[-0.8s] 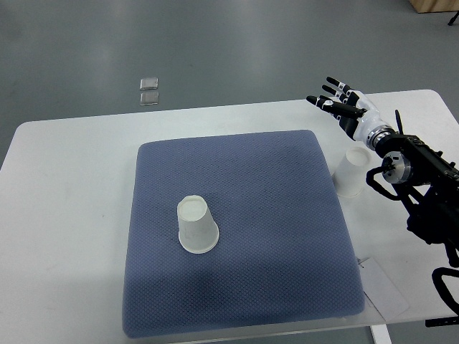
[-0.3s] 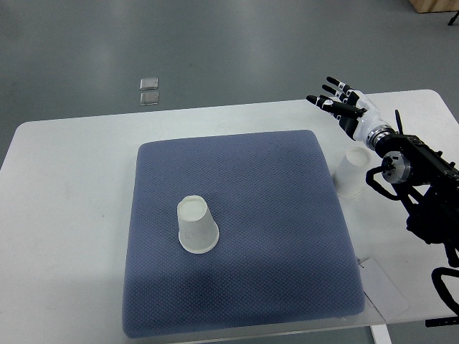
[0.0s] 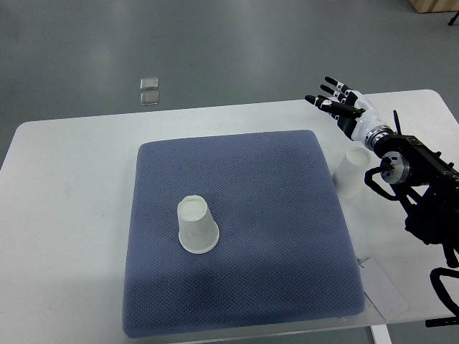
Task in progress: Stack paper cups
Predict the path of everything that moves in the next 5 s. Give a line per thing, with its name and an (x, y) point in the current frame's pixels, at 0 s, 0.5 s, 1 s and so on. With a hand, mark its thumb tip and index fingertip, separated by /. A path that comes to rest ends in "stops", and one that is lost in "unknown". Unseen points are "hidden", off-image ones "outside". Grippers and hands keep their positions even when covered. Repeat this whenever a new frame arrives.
white paper cup: (351, 173) (351, 173) (351, 173) (351, 173) (351, 173) (351, 173) (351, 173) (351, 162) (291, 113) (216, 137) (186, 179)
five-fingered robot hand: (306, 98)/(326, 79) (308, 97)/(328, 79) (315, 87)/(334, 64) (337, 115)/(325, 69) (359, 151)/(326, 109) (365, 173)/(330, 135) (362, 179)/(335, 155) (358, 166)/(340, 149) (302, 117)/(278, 100) (231, 139)/(199, 125) (201, 178)/(167, 170)

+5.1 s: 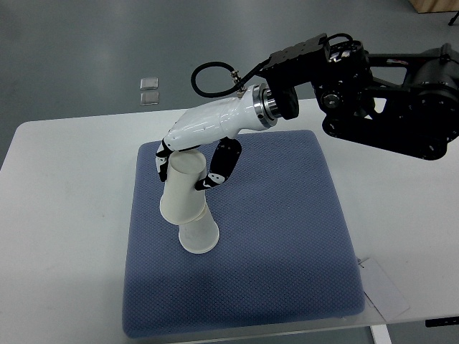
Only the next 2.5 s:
white paper cup: (183, 188) (192, 193) (195, 204) (196, 217) stops
five-fingered robot hand: (196, 186)/(163, 179) (204, 192)/(171, 186) (215, 204)/(162, 189) (221, 170)/(168, 133) (273, 114)/(271, 86) (311, 91)/(336, 75)

